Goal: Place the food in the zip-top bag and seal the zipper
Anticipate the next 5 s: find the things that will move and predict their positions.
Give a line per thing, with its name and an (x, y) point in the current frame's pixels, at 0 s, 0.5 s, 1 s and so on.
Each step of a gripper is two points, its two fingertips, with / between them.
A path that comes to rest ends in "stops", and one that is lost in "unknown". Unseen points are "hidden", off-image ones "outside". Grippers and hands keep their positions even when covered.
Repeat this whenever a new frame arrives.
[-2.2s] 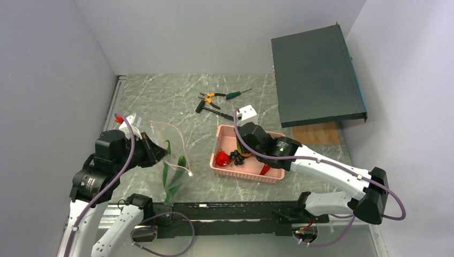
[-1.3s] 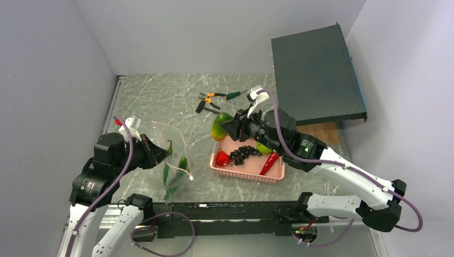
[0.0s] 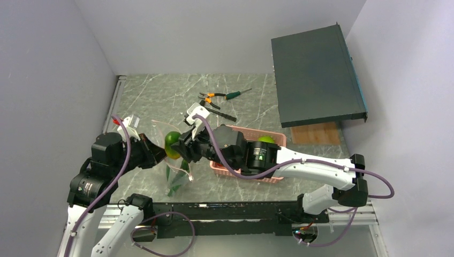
green-orange mango: (173, 145) (177, 164) (163, 174) stops
red pear: hidden hidden (223, 158) (223, 158) (223, 158) (223, 158) (223, 158) (222, 158) (219, 156) (208, 147) (198, 137)
robot's right gripper: (173, 144)/(181, 135) (169, 148)/(186, 131) (174, 143)/(191, 127) (205, 131)/(225, 116) (233, 131)/(252, 127) (226, 147)/(243, 145) (219, 161)/(232, 158) (216, 161)/(229, 158) (220, 157)/(229, 155) (224, 148)/(233, 145) (214, 134)/(222, 127)

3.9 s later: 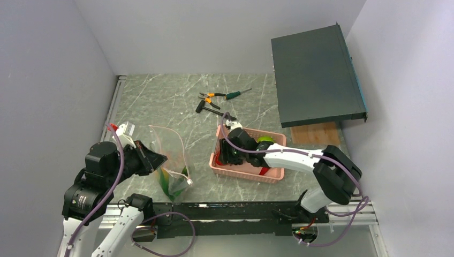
red pear: (221, 158) (211, 148) (200, 139) (181, 135) (172, 149) (171, 175) (170, 175) (171, 175) (172, 175) stops
robot's right gripper: (219, 159)/(228, 156) (223, 150)/(231, 147) (220, 132)/(228, 126) (177, 145)/(184, 133) (173, 153)/(184, 138) (177, 149)/(191, 133) (196, 139)/(213, 124) (229, 125)/(250, 119) (249, 140)/(271, 138) (256, 144)/(275, 141) (257, 145)/(271, 143)

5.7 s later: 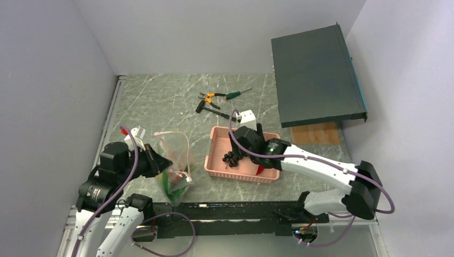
green apple: hidden (205, 126) (184, 137) (175, 151) (176, 157) (173, 166) stops
robot's right gripper: (237, 145)/(253, 140) (206, 134)/(221, 124) (179, 148)/(190, 132) (172, 154)/(186, 138) (170, 151)/(188, 132) (182, 143)/(199, 125) (218, 133)/(241, 125) (236, 136)/(256, 142) (232, 149)/(251, 155) (232, 150)/(245, 155) (237, 151)/(239, 152)

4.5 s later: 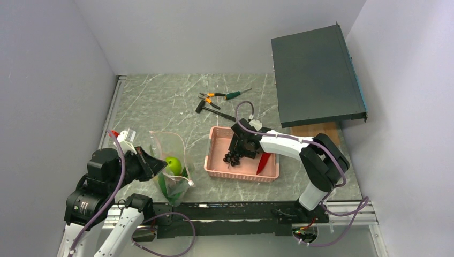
bunch of dark grapes: (238, 156) (237, 153) (236, 139) (201, 123) (169, 135) (172, 153) (175, 168) stops
robot's right gripper: (232, 150)/(245, 155) (237, 150)/(239, 151) (234, 137)/(235, 137) (203, 122)/(204, 122) (166, 140)/(167, 139) (170, 144)/(179, 136) (173, 143)/(184, 135) (204, 121)/(220, 114) (241, 135)/(257, 135) (255, 149)/(268, 151) (259, 158)/(270, 159)

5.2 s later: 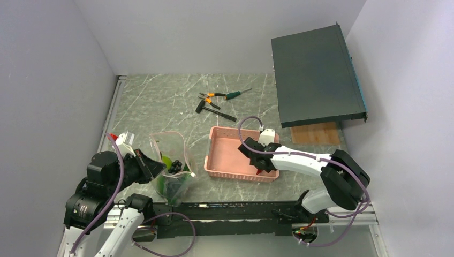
clear zip-top bag: (172, 167) (172, 167) (172, 167) (172, 167) (172, 168) (172, 169) (172, 168) (168, 168) (161, 166) (156, 166) (153, 166)
green-orange mango: (160, 180) (160, 180) (160, 180) (160, 180) (160, 180) (160, 180) (160, 180) (159, 181) (153, 181) (150, 182) (152, 186)
green apple: (169, 165) (169, 165) (169, 165) (169, 165) (169, 165) (169, 165) (169, 165) (166, 165) (158, 166) (153, 167) (154, 170)
red chili pepper: (265, 161) (263, 161) (256, 151) (205, 135) (187, 141) (170, 146) (174, 163) (173, 171) (167, 175) (163, 176) (166, 178)
robot's left gripper: (165, 165)/(165, 165) (165, 165)/(165, 165) (165, 165)/(165, 165) (165, 165)/(165, 165) (165, 164)/(165, 164) (165, 165)/(165, 165) (165, 165)/(165, 165) (163, 164)/(163, 164) (154, 163)/(154, 163) (150, 164)/(150, 164) (149, 165)/(150, 165)
robot's right gripper: (258, 159)/(268, 160) (259, 160)/(263, 160) (251, 147)/(257, 148) (201, 136)/(206, 133) (172, 152)/(177, 148) (166, 153)/(171, 149) (160, 155)/(172, 145) (170, 156)/(184, 141) (188, 182)/(195, 162) (181, 172)/(185, 163) (178, 163)/(178, 162)

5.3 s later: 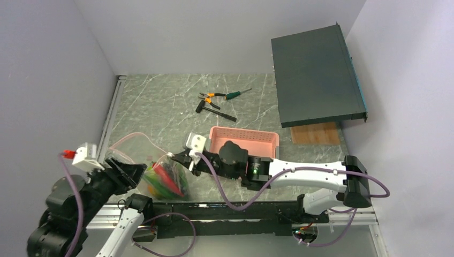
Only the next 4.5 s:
clear zip-top bag: (152, 167) (159, 173) (163, 173) (165, 174) (165, 175) (165, 175) (165, 176) stops
green-orange mango: (153, 188) (153, 190) (162, 190) stops
green apple: (154, 173) (155, 170) (162, 171) (163, 172) stops
bunch of dark grapes: (169, 173) (169, 170) (177, 168) (179, 168) stops
robot's left gripper: (135, 167)/(145, 164) (141, 144)/(158, 152) (163, 144)/(174, 154) (165, 151)/(169, 153) (162, 143)/(172, 150) (167, 144)/(173, 149) (170, 148)/(170, 148) (169, 148)/(172, 150) (171, 147)/(172, 149) (166, 148)/(168, 149)
robot's right gripper: (171, 156)/(171, 156) (167, 152)/(167, 151) (171, 146)/(171, 146) (171, 150)/(171, 150) (171, 151)/(171, 151) stops

